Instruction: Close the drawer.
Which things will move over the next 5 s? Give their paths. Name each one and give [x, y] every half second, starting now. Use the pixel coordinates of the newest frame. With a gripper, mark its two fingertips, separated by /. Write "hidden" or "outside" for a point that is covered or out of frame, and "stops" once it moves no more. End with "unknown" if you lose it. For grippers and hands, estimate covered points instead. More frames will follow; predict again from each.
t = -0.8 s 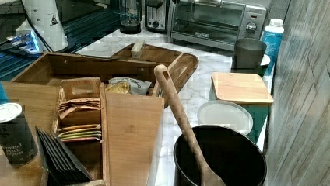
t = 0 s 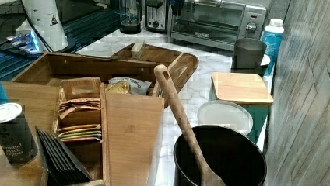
wooden drawer: [94, 81] [94, 81] [94, 81] [94, 81] [94, 81] [94, 81] [94, 81] [90, 88] [86, 96] hidden hidden
black robot gripper: [175, 16]/[177, 15] [161, 28]/[163, 27] [148, 40]/[150, 38] [135, 48]/[137, 46] [124, 52]/[126, 51] [117, 57]/[119, 55] [109, 61]/[111, 59] [109, 69]/[111, 67] [108, 77]/[111, 74] [107, 91]/[109, 88] [107, 93]/[109, 90]

